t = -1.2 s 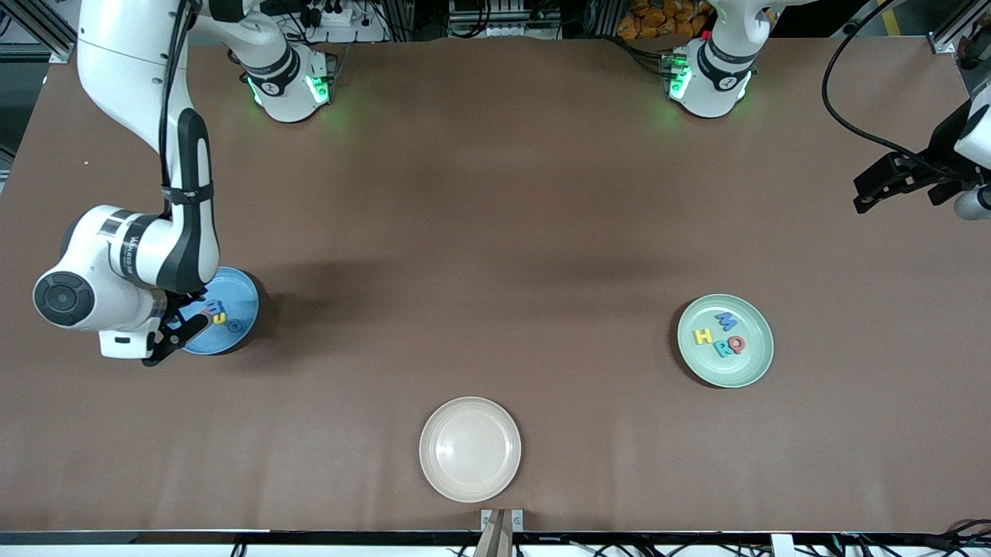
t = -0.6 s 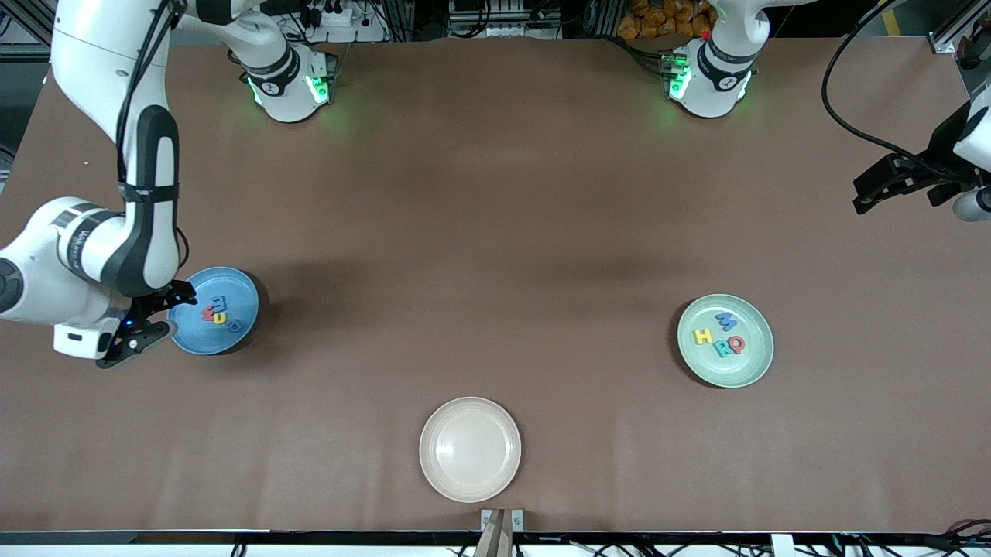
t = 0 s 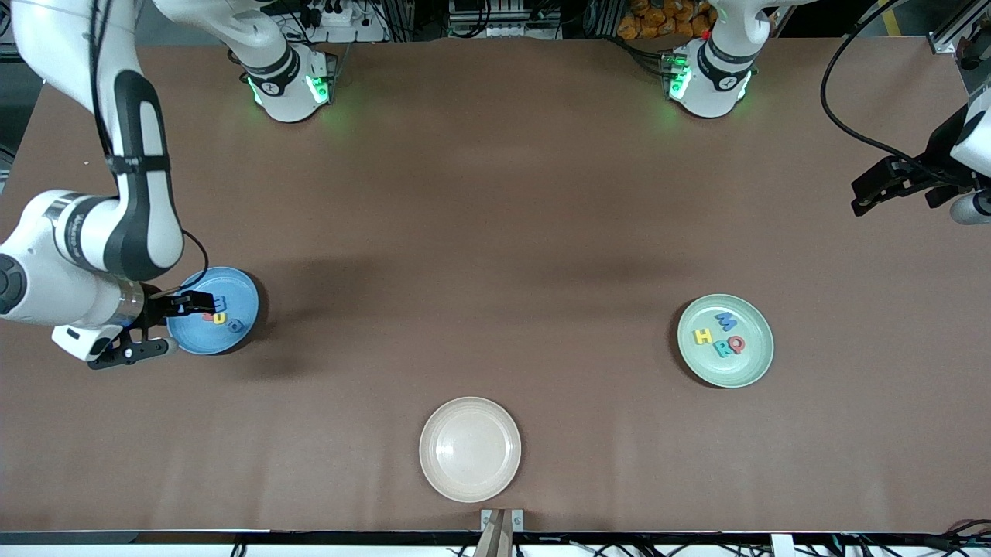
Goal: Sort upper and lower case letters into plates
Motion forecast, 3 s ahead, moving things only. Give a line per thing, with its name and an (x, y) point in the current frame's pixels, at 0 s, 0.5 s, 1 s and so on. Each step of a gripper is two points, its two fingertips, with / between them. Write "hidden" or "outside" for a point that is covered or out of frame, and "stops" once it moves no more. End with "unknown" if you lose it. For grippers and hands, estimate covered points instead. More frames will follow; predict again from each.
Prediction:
robot's left gripper: (858, 211)/(926, 203) (858, 211)/(926, 203) (858, 212)/(926, 203) (858, 212)/(927, 203) (861, 212)/(930, 204) (837, 210)/(905, 204) (817, 206)/(885, 203)
robot's right gripper: (168, 318)/(212, 308) (168, 298)/(214, 290) (164, 276)/(212, 267) (74, 241)/(132, 233) (23, 202)/(89, 201) (8, 191)/(77, 191) (9, 193)/(78, 193)

